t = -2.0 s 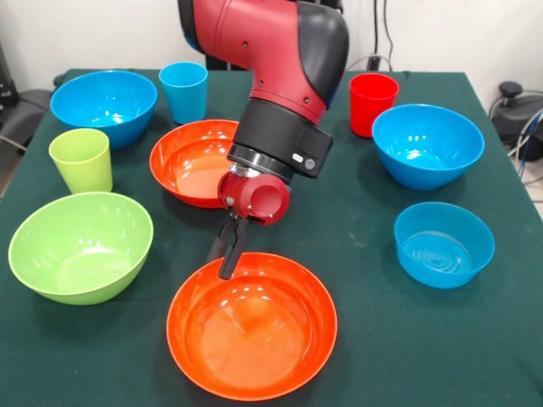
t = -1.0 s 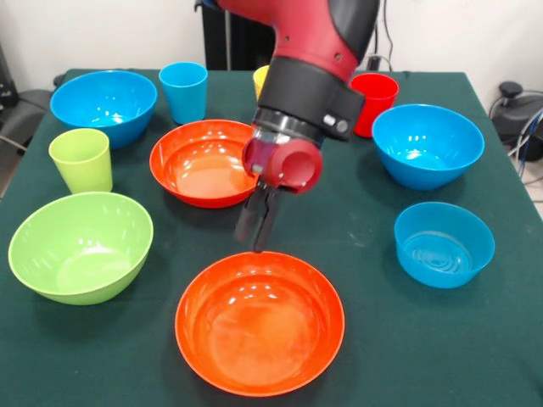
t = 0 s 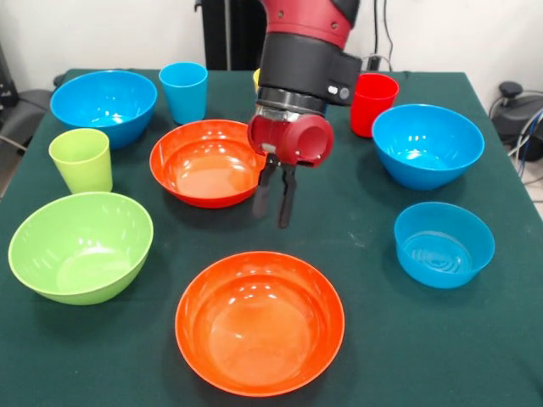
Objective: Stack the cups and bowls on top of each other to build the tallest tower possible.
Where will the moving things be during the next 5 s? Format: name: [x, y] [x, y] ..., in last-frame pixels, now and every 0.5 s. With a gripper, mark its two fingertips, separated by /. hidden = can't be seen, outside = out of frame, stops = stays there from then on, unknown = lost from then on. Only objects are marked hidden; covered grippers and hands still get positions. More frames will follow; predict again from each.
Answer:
glossy blue bowl: [428, 147] [428, 147] [428, 147] [428, 147] [428, 147] [428, 147] [428, 147] [410, 138] [400, 133] [407, 131] [411, 131]
robot gripper: [258, 216]/[283, 226] [317, 139]/[345, 155] [371, 92]/[405, 105] [394, 69]/[432, 78] [380, 76]/[419, 87] [364, 95]/[401, 105] [350, 116]/[388, 125] [342, 149]/[378, 154] [341, 167]/[376, 170] [347, 169]/[383, 169] [357, 168]/[392, 164]

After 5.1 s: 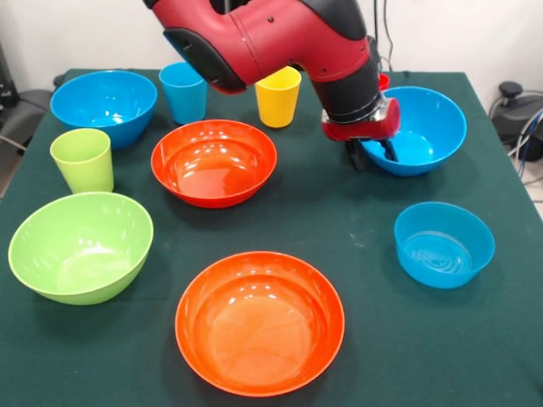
glossy blue bowl: [411, 131] [433, 138] [449, 144] [442, 152] [417, 170] [389, 184] [380, 192] [353, 198] [297, 203] [278, 208] [294, 215]
translucent blue bowl: [444, 245] [444, 245] [444, 245] [444, 245] [443, 264] [445, 279] [448, 285] stops
orange shallow bowl: [213, 164] [213, 164] [213, 164] [213, 164] [213, 164] [213, 164] [213, 164] [213, 164] [211, 162] [202, 155] [202, 155]
robot gripper: [359, 168]/[394, 163] [381, 168]/[398, 163] [395, 171]/[412, 165] [385, 174]/[401, 168] [356, 184]/[372, 181] [326, 194]/[341, 192] [316, 201]/[332, 199] [291, 205]/[306, 204] [240, 212]/[253, 212] [227, 221]/[240, 220] [243, 226]/[256, 224]

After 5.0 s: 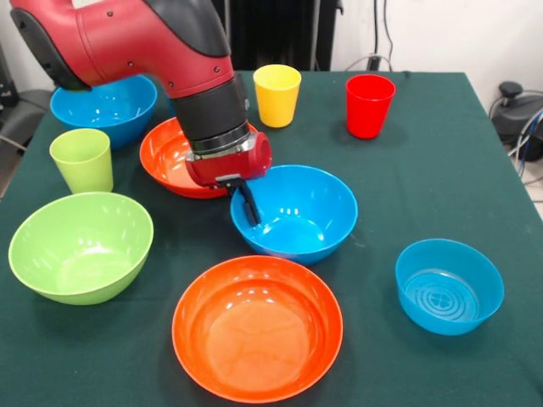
glossy blue bowl: [294, 215] [298, 215] [300, 217] [300, 218] [315, 219] stops
robot gripper: [243, 226]/[256, 224] [243, 230]/[285, 225] [244, 230]/[288, 225] [245, 230]/[289, 225] [258, 227]/[301, 222] [255, 224]/[298, 218] [250, 222]/[293, 216] [240, 214]/[283, 209] [222, 206]/[266, 201] [206, 212]/[252, 209] [200, 221]/[245, 222]

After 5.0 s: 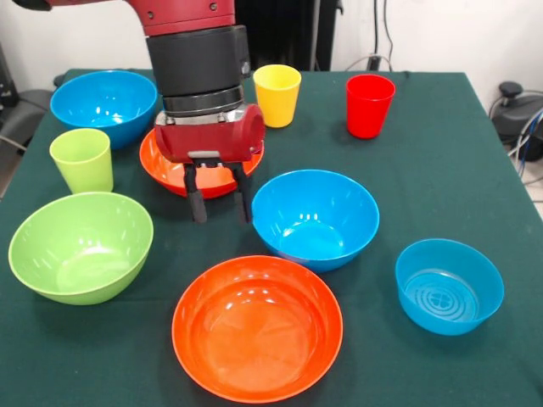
robot gripper: [200, 221]/[245, 222] [173, 214]/[215, 220] [172, 132]/[206, 160] [126, 90]/[150, 127] [98, 68]/[113, 109] [119, 69]/[121, 110] [144, 82]/[140, 121] [138, 107]/[130, 148] [131, 123]/[121, 166] [143, 137]/[135, 180] [158, 142]/[152, 187]

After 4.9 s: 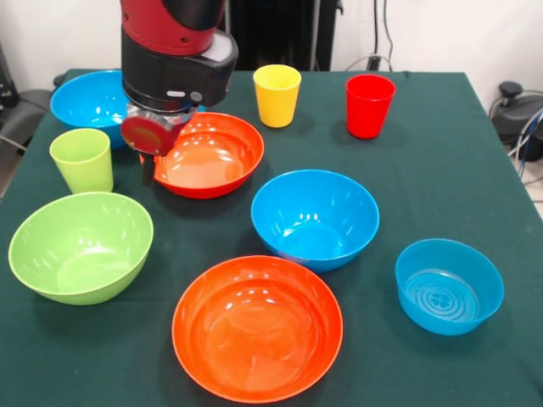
orange shallow bowl: [202, 155] [202, 155] [202, 155] [202, 155] [202, 152] [209, 151] [214, 151] [217, 146] [228, 152] [229, 162] [245, 153]
robot gripper: [154, 141]/[147, 185] [173, 149]/[169, 194] [186, 156]/[183, 202] [200, 158]/[197, 202] [208, 161]/[206, 195] [208, 171]/[206, 191] [206, 174]/[204, 188] [209, 162]/[207, 175] [217, 152]/[215, 165] [232, 145]/[230, 159] [247, 130]/[246, 144]

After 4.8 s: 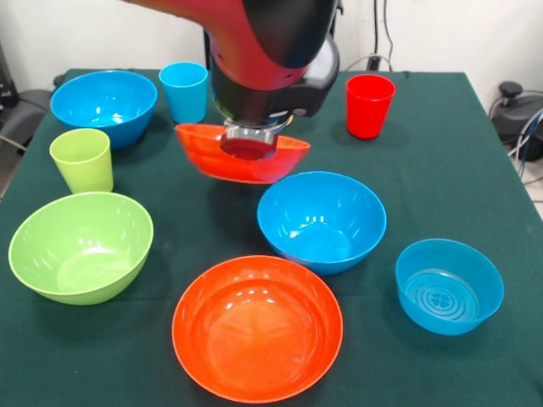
orange shallow bowl: [243, 153] [248, 151] [254, 150] [257, 155] [272, 158] [268, 169] [237, 200] [204, 231] stops
robot gripper: [246, 133]/[244, 147] [250, 126]/[248, 139] [253, 119]/[252, 133] [260, 121]/[258, 135] [285, 126]/[285, 139] [276, 152]/[278, 166] [250, 215]/[257, 229] [259, 272]/[270, 286] [309, 273]/[320, 286] [310, 270]/[320, 284] [266, 273]/[278, 286]

